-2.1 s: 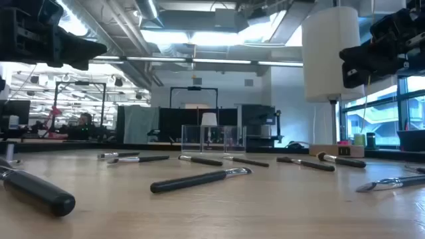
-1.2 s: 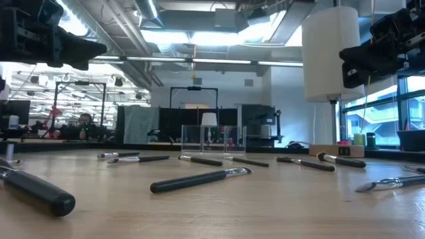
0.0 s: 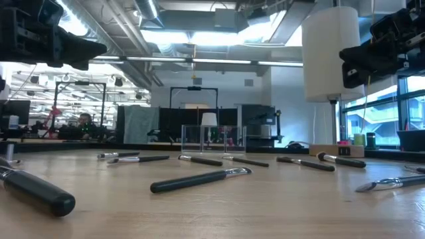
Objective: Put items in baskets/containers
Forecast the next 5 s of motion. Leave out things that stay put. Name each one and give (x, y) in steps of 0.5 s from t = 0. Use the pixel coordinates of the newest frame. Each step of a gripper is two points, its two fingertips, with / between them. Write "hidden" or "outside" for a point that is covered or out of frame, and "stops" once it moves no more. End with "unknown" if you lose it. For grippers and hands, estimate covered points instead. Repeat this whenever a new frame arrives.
robot's left gripper: (106, 50)/(106, 50) (106, 50)/(106, 49) (106, 50)/(106, 50) (105, 49)/(105, 49) (106, 47)/(106, 47) (113, 42)/(113, 42) (112, 31)/(112, 31) (116, 38)/(116, 38) (133, 73)/(133, 73) (136, 97)/(137, 97) (138, 103)/(138, 103)
robot's right gripper: (343, 55)/(341, 57) (343, 56)/(341, 57) (343, 56)/(340, 57) (339, 45)/(337, 47) (322, 57)/(322, 59) (319, 61)/(318, 62) (322, 94)/(322, 95) (336, 110)/(337, 111) (329, 132)/(337, 137) (331, 143)/(343, 148) (332, 160)/(344, 163)

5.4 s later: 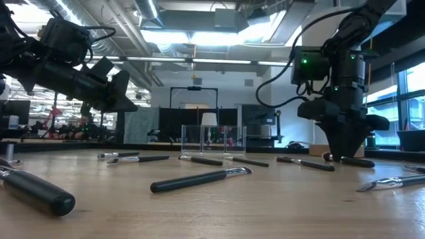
round powder brush: (348, 161) (344, 160) (252, 88) (230, 94) (230, 118) (230, 127) (230, 131) stops
reddish fan brush: (305, 163) (305, 163) (305, 163) (305, 163) (305, 163) (305, 163) (305, 163) (305, 163) (305, 163) (316, 163) (325, 163)
robot's left gripper: (137, 110)/(137, 110) (138, 112)/(138, 111) (139, 112)/(139, 111) (137, 111)/(137, 111) (136, 111)/(137, 111) (137, 111)/(137, 111) (137, 111)/(138, 111) (149, 108)/(149, 107) (162, 124)/(162, 124) (164, 122)/(164, 122) (165, 121)/(165, 121)
robot's right gripper: (346, 172)/(354, 172) (338, 170)/(343, 170) (244, 83)/(247, 85) (226, 95)/(229, 96) (225, 111)/(228, 112) (224, 109)/(230, 112) (260, 95)/(265, 99) (298, 124)/(305, 127) (297, 155)/(311, 160) (318, 181)/(326, 179) (325, 175)/(326, 175)

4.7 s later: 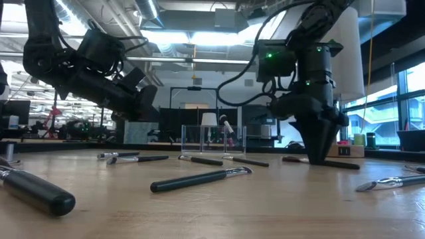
reddish fan brush: (321, 163) (327, 163) (264, 132) (215, 90) (227, 110) (228, 121) (226, 128) stops
robot's left gripper: (164, 121)/(164, 121) (165, 121)/(165, 121) (164, 120)/(164, 120) (162, 123)/(163, 123) (161, 125)/(162, 125) (161, 125)/(162, 125) (162, 129)/(164, 128) (174, 112)/(175, 111) (170, 114)/(171, 112) (155, 132)/(156, 132) (148, 140)/(150, 140)
robot's right gripper: (323, 179)/(327, 177) (323, 175)/(325, 175) (257, 131)/(259, 131) (214, 89)/(215, 89) (226, 111)/(228, 112) (225, 116)/(230, 117) (223, 72)/(227, 75) (239, 83)/(241, 88) (211, 90)/(213, 97) (165, 48)/(165, 57) (82, 85)/(91, 96)

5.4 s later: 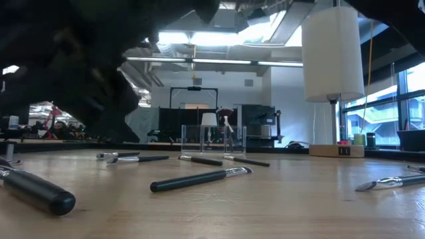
thick black makeup brush: (31, 189) (41, 186) (71, 182) (129, 166) (151, 130) (205, 66) (202, 90) (180, 94) (204, 91) (224, 92) (229, 106)
angled black makeup brush: (201, 179) (201, 179) (206, 178) (228, 172) (233, 172) stops
robot's left gripper: (137, 139)/(138, 140) (141, 136)/(142, 137) (137, 141)/(138, 142) (134, 141)/(135, 143) (133, 143)/(134, 144) (133, 145)/(134, 146) (124, 155)/(124, 156) (119, 155)/(119, 156) (121, 147)/(122, 148) (136, 138)/(137, 139) (141, 138)/(142, 140)
robot's right gripper: outside outside/(30, 156) (78, 195)/(107, 191) (124, 205)/(132, 204) (134, 116)/(142, 118) (214, 70)/(218, 68) (194, 92)/(198, 92) (162, 102)/(166, 103) (186, 73)/(188, 75) (221, 91)/(224, 92) (224, 104)/(227, 104)

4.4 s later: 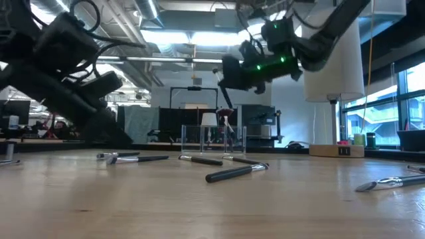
thick black makeup brush: (223, 89) (228, 103) (230, 129) stops
robot's left gripper: (131, 140)/(132, 142) (141, 137)/(142, 139) (141, 142)/(142, 142) (136, 150)/(137, 150) (167, 129)/(166, 130) (148, 118)/(140, 117) (150, 126)/(135, 131) (150, 156)/(137, 157) (155, 143)/(145, 145) (167, 101)/(166, 101) (131, 81)/(132, 80)
robot's right gripper: (218, 85)/(220, 86) (223, 101)/(226, 101) (224, 108)/(231, 109) (228, 72)/(233, 76) (235, 70)/(237, 76) (259, 97)/(262, 98) (263, 98)/(264, 99) (263, 99)/(265, 100) (263, 99)/(265, 100) (255, 93)/(257, 95) (189, 105)/(191, 108)

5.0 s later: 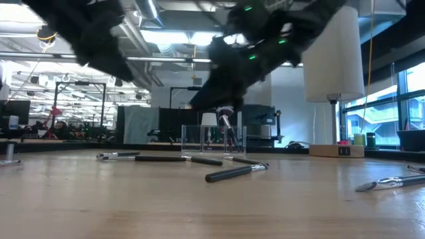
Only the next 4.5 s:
slim black makeup brush: (143, 159) (143, 159) (143, 158) (147, 159) (144, 157) (152, 128) (174, 91) (198, 90) (203, 111) (209, 131)
robot's left gripper: (131, 81)/(132, 80) (111, 106)/(113, 106) (107, 115)/(109, 115) (107, 116)/(108, 115) (107, 116)/(108, 116) (108, 100)/(109, 99) (97, 99)/(98, 98) (100, 93)/(101, 92) (105, 86)/(106, 85) (104, 87)/(105, 86)
robot's right gripper: (189, 105)/(191, 108) (143, 134)/(145, 136) (136, 159)/(138, 160) (153, 169)/(153, 169) (144, 157)/(145, 157) (148, 126)/(149, 126) (166, 75)/(167, 76) (206, 90)/(208, 90) (206, 103)/(208, 103) (208, 108)/(212, 108)

